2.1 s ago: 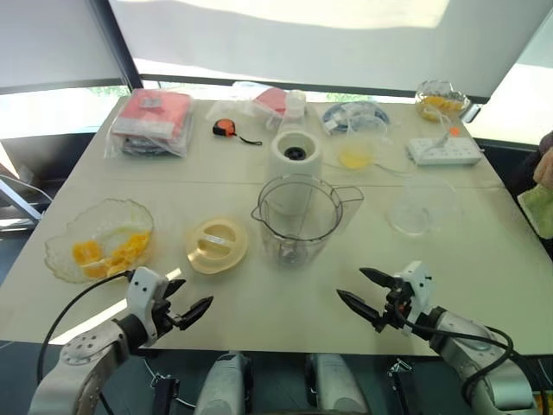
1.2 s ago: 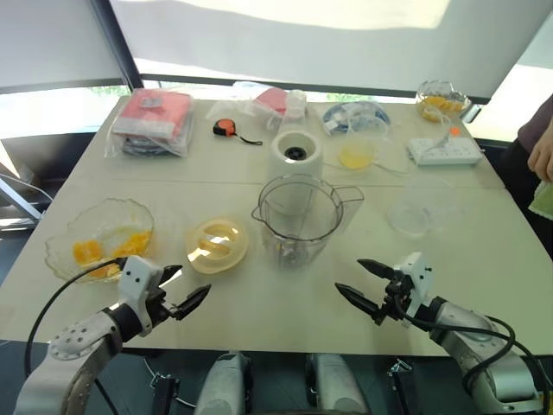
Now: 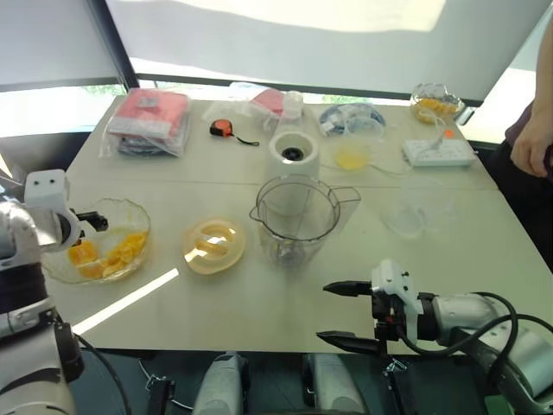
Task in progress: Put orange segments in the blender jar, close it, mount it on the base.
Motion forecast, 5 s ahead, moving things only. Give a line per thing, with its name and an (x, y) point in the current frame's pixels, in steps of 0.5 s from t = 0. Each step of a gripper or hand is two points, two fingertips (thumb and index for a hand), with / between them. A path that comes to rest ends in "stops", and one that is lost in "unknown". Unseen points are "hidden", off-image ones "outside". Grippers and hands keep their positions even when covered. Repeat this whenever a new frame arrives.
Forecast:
left gripper: (73, 232)/(102, 228) (75, 248)/(107, 243) (80, 251)/(103, 249) (84, 253)/(93, 252) (83, 254)/(92, 253) (54, 235)/(66, 237) (73, 255)/(101, 257) (74, 257)/(101, 259) (75, 254)/(99, 255) (76, 248)/(92, 250) (76, 243)/(86, 244)
right gripper: (316, 334)/(323, 289) (312, 329)/(320, 285) (311, 325)/(321, 282) (312, 323)/(323, 281) (313, 321)/(324, 279) (315, 318)/(326, 278) (312, 316)/(323, 278) (315, 315)/(326, 273) (318, 315)/(327, 270) stops
human hand: (516, 163)/(536, 176) (516, 166)/(537, 180) (518, 164)/(541, 178) (519, 161)/(542, 175) (518, 162)/(541, 176) (523, 166)/(542, 179) (527, 164)/(544, 179) (527, 164)/(545, 179) (526, 165)/(545, 181) (522, 166)/(543, 182) (518, 167)/(540, 183)

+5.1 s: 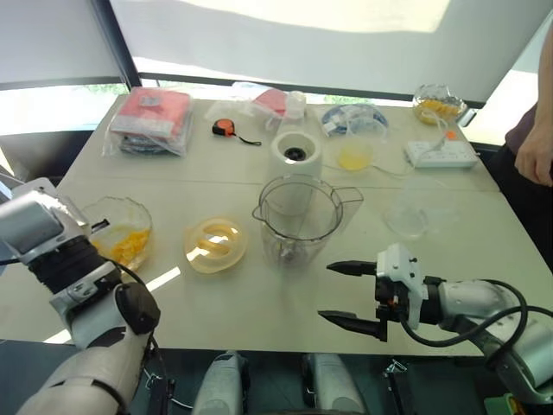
orange segment: hidden hidden hidden hidden hidden (167, 170) (267, 181) (294, 213) (292, 256) stops
left gripper: (76, 242)/(85, 243) (78, 249)/(90, 251) (81, 259)/(98, 260) (82, 257)/(93, 259) (101, 205)/(109, 209) (170, 171)/(175, 179) (268, 180)/(273, 190) (300, 171)/(306, 193) (285, 144)/(297, 182) (239, 139)/(262, 176) (228, 159)/(255, 196)
right gripper: (317, 312)/(327, 267) (317, 313)/(327, 268) (317, 313)/(327, 270) (316, 310)/(327, 266) (336, 290)/(349, 253) (354, 269)/(372, 239) (357, 259)/(379, 233) (351, 259)/(375, 234) (364, 258)/(394, 239) (403, 246)/(444, 242) (435, 227)/(478, 233)

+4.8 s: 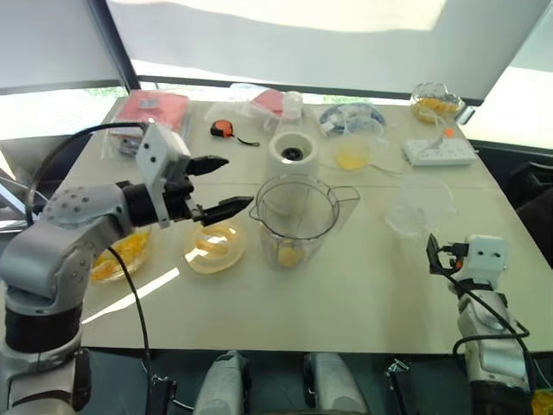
clear plastic measuring cup: (422, 206) (422, 206) (422, 206) (418, 204) (416, 202) (433, 146) (407, 106) (345, 139) (327, 149) (322, 160) (328, 148)
left gripper: (229, 161)/(254, 198) (227, 157)/(256, 193) (230, 156)/(260, 191) (224, 166)/(254, 201) (215, 163)/(245, 196) (210, 151)/(239, 183) (212, 164)/(232, 199) (217, 189)/(233, 226) (221, 189)/(238, 227) (223, 190)/(241, 227) (225, 189)/(243, 226)
right gripper: (430, 233)/(474, 239) (442, 220)/(482, 224) (435, 214)/(475, 215) (446, 211)/(460, 211) (446, 208)/(455, 208) (466, 154)/(473, 156) (449, 92)/(456, 91) (378, 110)/(384, 103) (356, 117)/(360, 106) (345, 123)/(344, 109) (353, 114)/(357, 103)

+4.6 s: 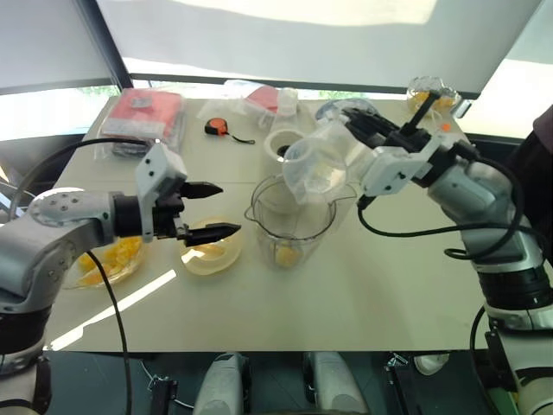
clear plastic measuring cup: (323, 160) (329, 146) (358, 133) (453, 145) (430, 198) (419, 197) (419, 196) (426, 199) (431, 201) (433, 204) (434, 205)
cream blender lid: (211, 247) (211, 247) (212, 247) (213, 246) (205, 250) (205, 250) (205, 250) (210, 247) (216, 245) (218, 241) (248, 225)
left gripper: (223, 190)/(241, 227) (225, 189)/(243, 226) (227, 184)/(245, 221) (227, 172)/(248, 207) (227, 180)/(250, 215) (229, 178)/(253, 213) (210, 177)/(235, 209) (190, 197)/(211, 225) (200, 218)/(214, 243) (214, 229)/(219, 243) (247, 217)/(249, 226)
right gripper: (344, 123)/(343, 109) (355, 112)/(360, 101) (389, 112)/(399, 106) (481, 161)/(491, 160) (451, 208)/(460, 208) (433, 209)/(457, 211) (430, 215)/(470, 221) (419, 230)/(464, 232) (370, 260)/(405, 247) (339, 266)/(368, 245) (341, 258)/(369, 238)

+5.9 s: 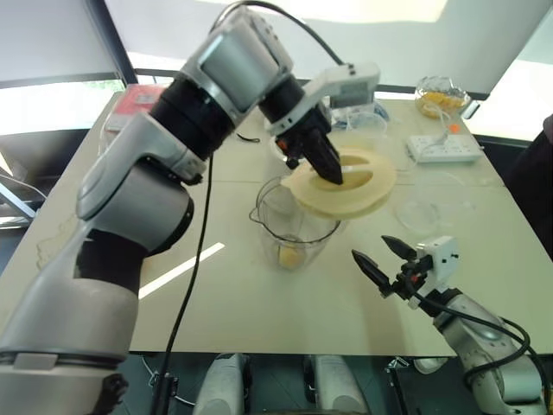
orange segment: (291, 256) (295, 252) (293, 255) (291, 258) (292, 259) (294, 260) (295, 259) (296, 257) (304, 235) (339, 141) (317, 120)
cream blender lid: (340, 182) (312, 190) (299, 202) (296, 210) (296, 213) (297, 215) (300, 211) (301, 207) (318, 174) (396, 38) (348, 14)
clear blender jar: (300, 220) (303, 217) (301, 219) (298, 222) (298, 225) (300, 227) (302, 224) (304, 222) (316, 197) (371, 90) (334, 72)
left gripper: (339, 172)/(340, 183) (311, 181)/(312, 192) (299, 192)/(301, 203) (295, 201)/(296, 211) (294, 204)/(296, 214) (296, 206)/(298, 215) (294, 157)/(304, 174) (291, 99)/(308, 124) (251, 68)/(277, 94) (215, 147)/(240, 172) (208, 169)/(235, 191)
right gripper: (352, 250)/(381, 236) (350, 243)/(381, 230) (345, 237)/(376, 223) (333, 231)/(360, 214) (330, 227)/(350, 212) (331, 224)/(340, 215) (333, 222)/(342, 213) (335, 219)/(345, 211) (347, 196)/(357, 187) (407, 98)/(418, 88) (373, 79)/(381, 72)

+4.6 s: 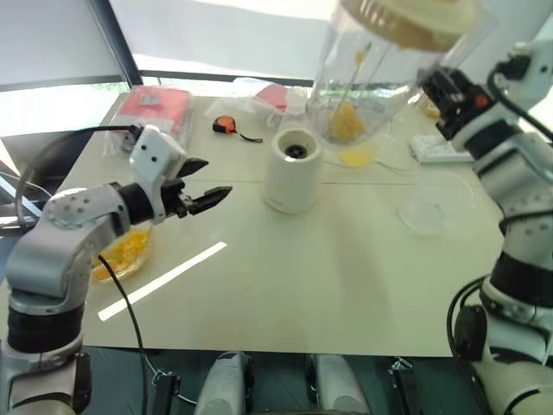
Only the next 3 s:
orange segment: (347, 123) (315, 123) (303, 136) (298, 144) (296, 146) stops
cream blender lid: (411, 10) (341, 19) (316, 43) (308, 57) (308, 60) (307, 63) (303, 64)
clear blender jar: (382, 69) (330, 77) (313, 98) (306, 107) (305, 110) (303, 112) (300, 112)
left gripper: (208, 163)/(232, 188) (208, 170)/(234, 192) stops
right gripper: (419, 79)/(430, 68) (369, 81)/(377, 75) (352, 91)/(361, 87) (347, 101)/(357, 97) (348, 106)/(359, 100) (347, 110)/(359, 103) (342, 111)/(355, 104)

